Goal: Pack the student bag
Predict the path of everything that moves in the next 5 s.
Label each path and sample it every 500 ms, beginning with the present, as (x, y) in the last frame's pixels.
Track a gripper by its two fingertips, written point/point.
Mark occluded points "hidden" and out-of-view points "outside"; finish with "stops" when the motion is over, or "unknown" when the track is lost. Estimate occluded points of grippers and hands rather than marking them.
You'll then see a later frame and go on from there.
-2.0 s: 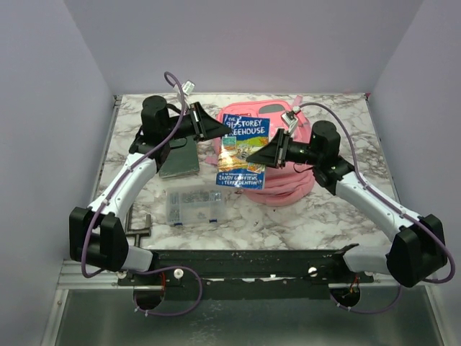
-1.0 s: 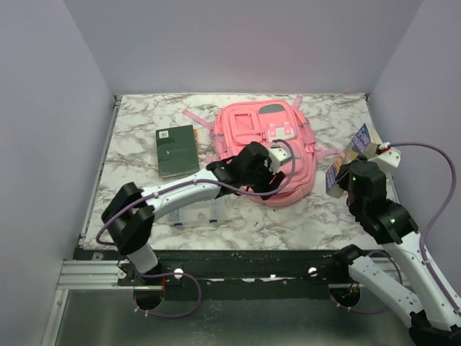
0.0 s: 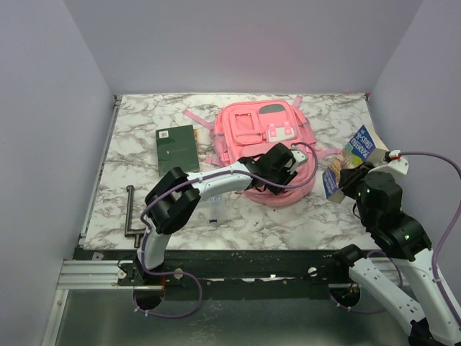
blue paperback book: (353, 163) (337, 168) (314, 174) (299, 169) (287, 160) hidden (282, 159) (281, 159) hidden hidden hidden
pink backpack: (265, 151) (265, 151) (265, 151) (267, 156) (270, 161) (274, 161) (274, 162) (272, 161) (269, 157) (266, 152) (266, 152)
robot's left gripper: (279, 185)/(284, 190) (282, 183)/(282, 183) (284, 137)/(284, 137) (289, 141)/(289, 141) (292, 137)/(292, 137) (297, 141)/(297, 141) (293, 143)/(293, 143) (292, 142)/(292, 142) (285, 141)/(285, 141) (275, 144)/(283, 148) (173, 133)/(195, 129)
robot's right gripper: (344, 170)/(350, 172) (338, 172)/(343, 174) (309, 180)/(313, 183) (286, 175)/(287, 178) (280, 155)/(281, 158) (264, 141)/(267, 149) (267, 156)/(276, 171) (267, 166)/(273, 174) (266, 160)/(273, 168) (294, 162)/(307, 170) (237, 156)/(253, 157)

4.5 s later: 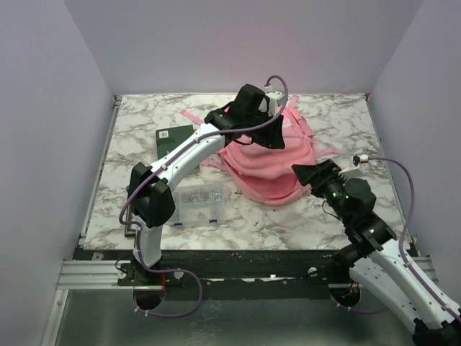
dark green notebook: (177, 151) (177, 151) (177, 151) (177, 150) (178, 149) (180, 145) (185, 142) (193, 140) (195, 142) (202, 138) (223, 138)
robot's left gripper: (277, 143)/(283, 145) (186, 131)/(207, 130) (147, 160)/(162, 146) (157, 167)/(168, 150) (163, 164)/(172, 148) (164, 157)/(172, 146) (167, 151)/(171, 145) (175, 146)/(178, 142) (186, 148)/(188, 145) (184, 140)/(185, 139) (213, 141)/(213, 141)
robot's right gripper: (293, 165)/(305, 173) (244, 155)/(260, 156) (188, 162)/(201, 162) (188, 167)/(200, 167) (189, 169)/(199, 169) (190, 167)/(199, 168) (191, 166)/(200, 167) (195, 169)/(204, 170) (196, 177)/(203, 178) (193, 166)/(206, 168) (233, 159)/(240, 162)

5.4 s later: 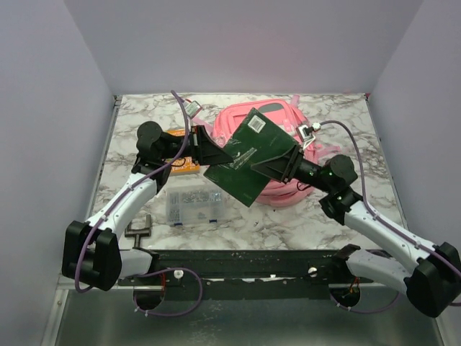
dark green notebook: (252, 156) (268, 161) (341, 156) (370, 164) (368, 167) (338, 175) (295, 186) (280, 175) (277, 160) (275, 161) hidden
pink backpack: (266, 151) (266, 151) (266, 151) (266, 151) (266, 151) (266, 153) (267, 157) (268, 163) (269, 169) stops
robot's left gripper: (233, 157)/(233, 157) (250, 156)/(250, 156) (256, 176)/(270, 181) (278, 188)/(292, 199) (280, 185)/(286, 190) (279, 179)/(279, 179) (287, 149)/(287, 149) (289, 152)/(289, 152) (286, 149)/(286, 149) (287, 151)/(287, 151) (284, 154)/(284, 154)
robot's right gripper: (253, 165)/(252, 164) (268, 167)/(268, 167) (335, 162)/(337, 163) (363, 170)/(365, 171) (360, 174)/(363, 175) (325, 184)/(327, 185) (289, 195)/(290, 197) (276, 168)/(276, 169) (267, 151)/(270, 163) (269, 167)/(270, 169) (269, 164)/(272, 170)

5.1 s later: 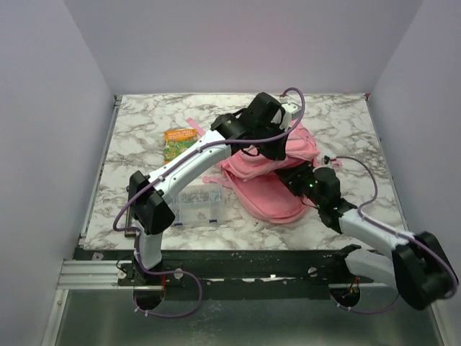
orange paperback book: (181, 151) (181, 151) (181, 151) (181, 151) (182, 150) (185, 147) (184, 143) (191, 130) (223, 119) (233, 126) (234, 146)
robot's left gripper: (284, 156)/(284, 156) (255, 165)/(269, 170) (155, 154)/(169, 139) (159, 167)/(169, 151) (166, 165)/(174, 152) (172, 153)/(173, 153) (170, 144)/(170, 144) (171, 131)/(171, 131) (210, 131)/(210, 131) (222, 136)/(223, 136) (199, 159)/(213, 162)
robot's right gripper: (277, 170)/(281, 176) (301, 151)/(314, 157) (205, 155)/(220, 154) (183, 158)/(197, 158) (187, 165)/(199, 165) (188, 165)/(199, 165) (185, 160)/(204, 161) (204, 154)/(221, 154) (239, 140)/(247, 143) (253, 141)/(253, 142) (253, 145)/(256, 143)

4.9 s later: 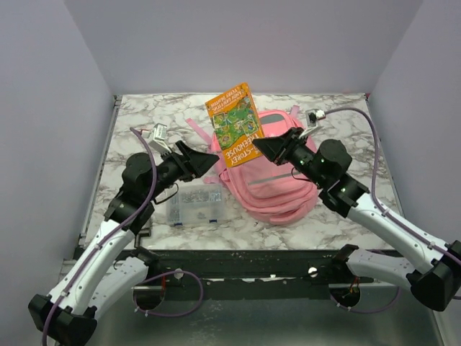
orange paperback book: (236, 125) (228, 206) (226, 223) (225, 222) (225, 216) (229, 198) (233, 179) (262, 161) (315, 157) (376, 168) (374, 170)
robot's left gripper: (208, 159)/(218, 157) (204, 162)/(216, 183) (235, 185)/(235, 205) (242, 207)/(241, 219) (235, 199)/(236, 203) (227, 152)/(227, 153) (227, 152)/(227, 152) (230, 147)/(232, 147) (229, 163)/(244, 168) (285, 199)/(295, 210) (287, 203)/(290, 207)
robot's right gripper: (255, 140)/(257, 140) (246, 201)/(247, 198) (246, 217)/(246, 213) (246, 215)/(246, 211) (250, 212)/(258, 192) (249, 195)/(247, 184) (251, 187)/(241, 182) (245, 175)/(244, 175) (316, 162)/(320, 164) (373, 174)/(375, 177) (372, 174)/(375, 177)

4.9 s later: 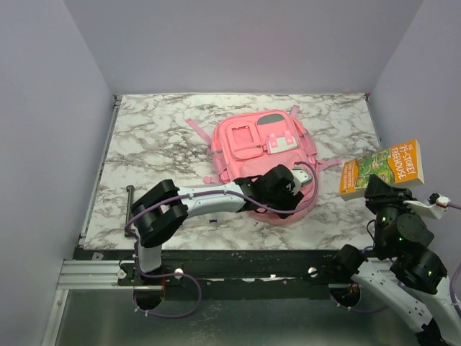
orange paperback book: (381, 169) (344, 173) (307, 177) (277, 177) hidden hidden hidden hidden hidden hidden hidden
pink backpack: (266, 165) (265, 168) (265, 171) (264, 174) (263, 173) (263, 172) (263, 172) (262, 164) (262, 156) (258, 150) (257, 148)
robot's left gripper: (286, 203)/(293, 212) (283, 184)/(283, 184) (283, 148)/(283, 148) (284, 157)/(284, 157) (280, 153)/(280, 153) (279, 153)/(279, 153) (279, 153)/(279, 153) (275, 148)/(275, 148) (270, 141)/(270, 141) (268, 140)/(268, 140) (269, 150)/(269, 150)
robot's right gripper: (375, 175)/(378, 178) (346, 176)/(350, 178) (291, 198)/(292, 201) (274, 172)/(275, 175) (258, 153)/(263, 161) (257, 167)/(264, 174) (257, 161)/(258, 162) (258, 164)/(268, 173) (287, 165)/(306, 171) (318, 151)/(324, 165) (314, 131)/(316, 142)

